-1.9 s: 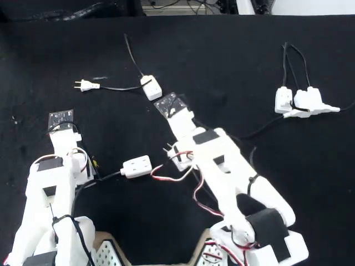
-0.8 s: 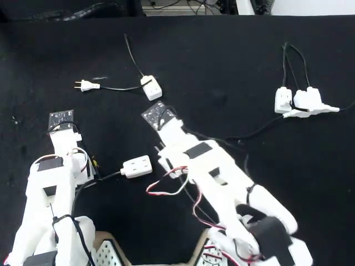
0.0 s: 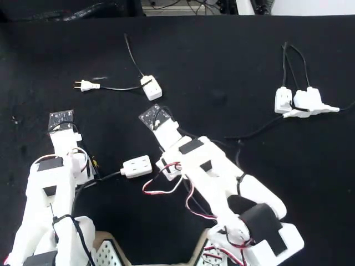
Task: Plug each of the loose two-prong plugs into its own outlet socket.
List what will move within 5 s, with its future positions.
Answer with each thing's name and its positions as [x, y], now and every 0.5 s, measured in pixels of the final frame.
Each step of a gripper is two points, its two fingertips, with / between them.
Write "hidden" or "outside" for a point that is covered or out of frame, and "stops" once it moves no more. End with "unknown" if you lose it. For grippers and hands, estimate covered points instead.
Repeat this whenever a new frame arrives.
white two-prong plug: [168, 155] [167, 154] [165, 154] [166, 158] [169, 164] [170, 166] [170, 166] [170, 165] [170, 165] hidden hidden
right gripper: [165, 158]/[171, 152] [164, 158]/[170, 151] [162, 158]/[169, 151] [163, 162]/[170, 155] [166, 167]/[173, 161] [167, 169]/[174, 162] [167, 169]/[174, 162] [167, 168]/[174, 161] [167, 168]/[174, 161] [165, 161]/[171, 155] [165, 162]/[172, 155]

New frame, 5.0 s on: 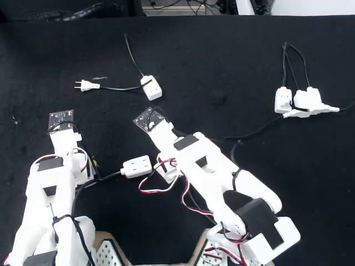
white two-prong plug: hidden hidden [164, 142] [135, 149] [116, 158] [113, 163] [112, 169] stops
left gripper: [95, 162]/[91, 167] [95, 162]/[91, 167] [95, 162]/[91, 167] [94, 161]/[89, 167] [88, 152]/[84, 156] [90, 152]/[85, 154] [94, 155]/[90, 157] [97, 157]/[93, 158] [99, 154]/[94, 156] [100, 151]/[96, 154] [101, 150]/[97, 154]
right gripper: [165, 162]/[171, 155] [166, 158]/[173, 152] [162, 148]/[169, 142] [133, 153]/[139, 146] [114, 162]/[120, 153] [111, 168]/[116, 159] [111, 172]/[115, 164] stops

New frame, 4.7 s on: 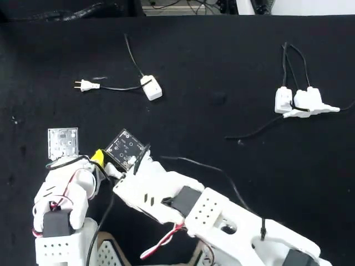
white two-prong plug: [113, 171] [113, 171] [113, 171] [113, 171] [113, 171] [114, 171] [114, 171] [119, 165] [129, 155] [137, 147] hidden
left gripper: [100, 150]/[97, 154] [101, 150]/[97, 154] [102, 151]/[98, 154] [102, 151]/[98, 154] [102, 151]/[98, 154] [103, 151]/[99, 154] [104, 150]/[100, 153] [101, 150]/[97, 153] [97, 153]/[93, 156] [93, 156]/[89, 158] [91, 156]/[87, 158]
right gripper: [110, 173]/[115, 166] [110, 174]/[115, 167] [110, 174]/[115, 167] [110, 174]/[115, 167] [110, 174]/[115, 167] [111, 174]/[116, 167] [112, 173]/[117, 166] [116, 168]/[121, 161] [125, 158]/[131, 151] [136, 147]/[143, 141] [151, 144]/[158, 138]

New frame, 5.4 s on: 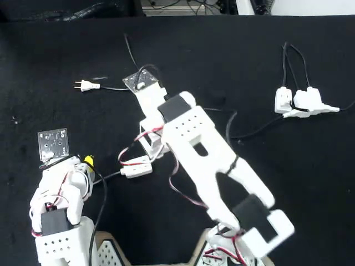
white two-prong plug: [160, 152] [153, 154] [147, 158] [144, 159] [144, 159] [143, 155] [140, 158] [140, 160] [142, 160] [146, 159] [149, 159]
right gripper: [156, 155]/[163, 149] [150, 158]/[157, 152] [144, 162]/[151, 156] [141, 162]/[148, 157] [141, 162]/[148, 157] [140, 158]/[146, 152] [137, 161]/[144, 156] [137, 163]/[144, 158] [139, 163]/[145, 158] [143, 163]/[149, 157] [145, 163]/[152, 157]

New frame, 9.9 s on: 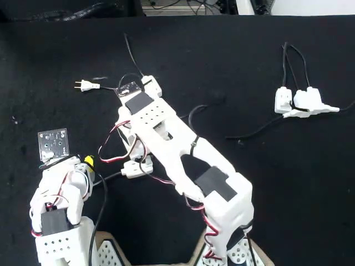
white two-prong plug: [146, 160] [145, 163] [145, 161] [151, 154] [154, 146] [152, 142] [151, 142] [151, 142] [150, 143] stops
white outlet socket with black cord: [138, 167] [139, 168] [139, 168] [144, 161] [147, 154] [147, 151] stops
left gripper: [91, 156]/[87, 158] [91, 156]/[87, 158] [91, 156]/[87, 158] [91, 156]/[87, 158] [91, 156]/[87, 158] [91, 156]/[87, 158] [91, 156]/[87, 158] [91, 156]/[87, 158] [75, 155]/[71, 157] [59, 154]/[55, 156] [57, 154]/[53, 156]
right gripper: [143, 163]/[150, 158] [143, 166]/[149, 161] [142, 165]/[149, 159] [148, 157]/[155, 151] [151, 149]/[157, 143] [149, 145]/[155, 140] [149, 146]/[155, 139] [149, 146]/[154, 139] [149, 148]/[152, 140] stops

